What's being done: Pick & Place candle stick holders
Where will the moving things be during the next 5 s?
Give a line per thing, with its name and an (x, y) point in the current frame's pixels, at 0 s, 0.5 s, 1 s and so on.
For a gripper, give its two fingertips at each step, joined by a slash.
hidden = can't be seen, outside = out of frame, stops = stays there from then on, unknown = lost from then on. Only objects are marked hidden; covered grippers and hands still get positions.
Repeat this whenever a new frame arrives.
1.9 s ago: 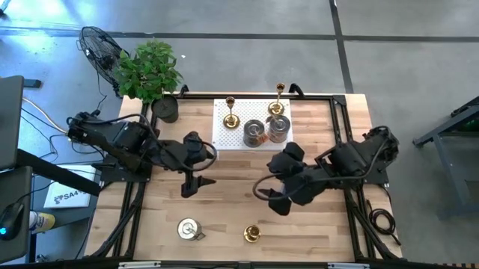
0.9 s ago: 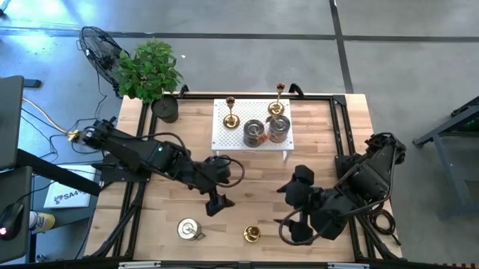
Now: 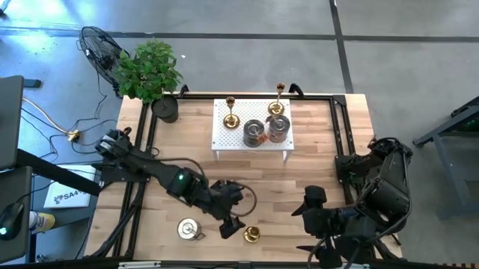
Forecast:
gold candlestick holder: (252, 234) (252, 234) (252, 234) (252, 234) (252, 234) (252, 234) (252, 234) (252, 232) (253, 228) (254, 224) (254, 221)
robot's left gripper: (238, 205)/(245, 227) (234, 211)/(239, 236) (242, 221)/(247, 245) (248, 222)/(253, 247) (247, 218)/(253, 242) (251, 220)/(258, 243) (254, 220)/(261, 243) (250, 217)/(259, 237) (253, 222)/(255, 228) (254, 225)/(254, 225) (255, 221)/(255, 221)
robot's right gripper: (297, 246)/(292, 216) (303, 252)/(296, 222) (310, 259)/(301, 228) (310, 259)/(301, 227) (310, 259)/(302, 228) (310, 259)/(301, 227) (310, 258)/(301, 227) (308, 257)/(300, 225) stops

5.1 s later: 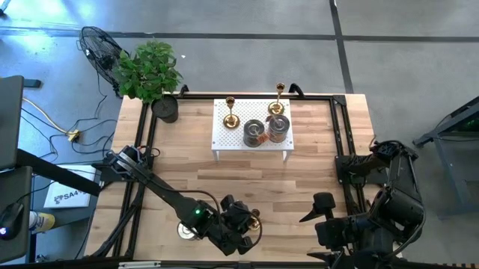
gold candlestick holder: (254, 220) (253, 221) (255, 218) (254, 216) (251, 209) (246, 188) (245, 156) (245, 118) (246, 80) (249, 82) (249, 89)
robot's left gripper: (255, 220)/(255, 222) (251, 216)/(256, 227) (255, 204)/(261, 216) (256, 205)/(261, 216) (257, 210)/(259, 214) (256, 192)/(258, 198) (243, 128)/(246, 134) (243, 83)/(245, 89) (245, 57)/(247, 62) (251, 66)/(253, 70) (255, 76)/(256, 80)
robot's right gripper: (308, 253)/(300, 222) (308, 252)/(301, 221) (309, 251)/(301, 221) (309, 249)/(302, 219) (308, 247)/(301, 217) (304, 243)/(298, 213) (289, 228)/(290, 198) (266, 208)/(273, 180) (256, 199)/(264, 172) (261, 182)/(267, 154) (264, 178)/(270, 150)

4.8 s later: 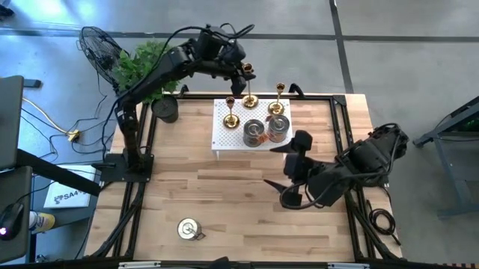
gold candlestick holder: (249, 87) (249, 92) (249, 97) (249, 100) stops
robot's left gripper: (253, 72)/(254, 76) (254, 76)/(256, 80) (254, 84)/(256, 88) (255, 86)/(257, 90) (256, 85)/(258, 89) (261, 86)/(262, 90) (258, 90)/(259, 94) (255, 93)/(257, 100) (254, 92)/(257, 100) (253, 91)/(256, 99) (249, 92)/(252, 99)

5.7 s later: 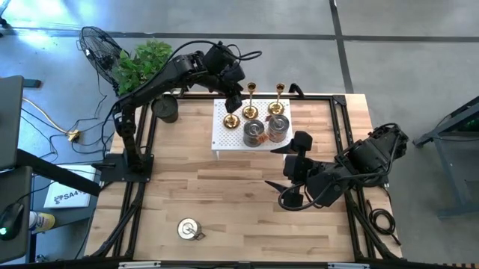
robot's left gripper: (242, 90)/(245, 99) (228, 99)/(231, 107) (206, 111)/(208, 122) (196, 124)/(199, 146) (200, 135)/(204, 157) (197, 171)/(201, 189) (187, 194)/(193, 214) (179, 216)/(192, 233) (180, 224)/(194, 240) stops
robot's right gripper: (265, 180)/(271, 152) (266, 181)/(271, 153) (264, 179)/(269, 151) (258, 183)/(265, 155) (247, 203)/(253, 175) (254, 216)/(255, 187) (259, 223)/(256, 194) (263, 228)/(259, 198) (268, 237)/(262, 207) (273, 244)/(266, 214) (274, 245)/(266, 214)

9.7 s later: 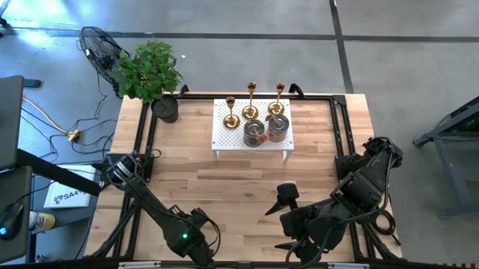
robot's left gripper: (185, 222)/(194, 233) (189, 223)/(195, 231) (188, 223)/(195, 231) (189, 223)/(195, 231) (189, 223)/(196, 230) (188, 224)/(194, 231) (192, 218)/(199, 226) (206, 203)/(212, 211) (211, 177)/(216, 186) (210, 136)/(216, 143) (212, 130)/(217, 138)
robot's right gripper: (275, 246)/(266, 216) (275, 246)/(266, 216) (275, 246)/(266, 216) (275, 246)/(266, 216) (275, 246)/(266, 216) (275, 246)/(266, 216) (275, 246)/(266, 216) (279, 251)/(270, 221) (281, 249)/(274, 218) (278, 244)/(274, 213) (275, 235)/(273, 205)

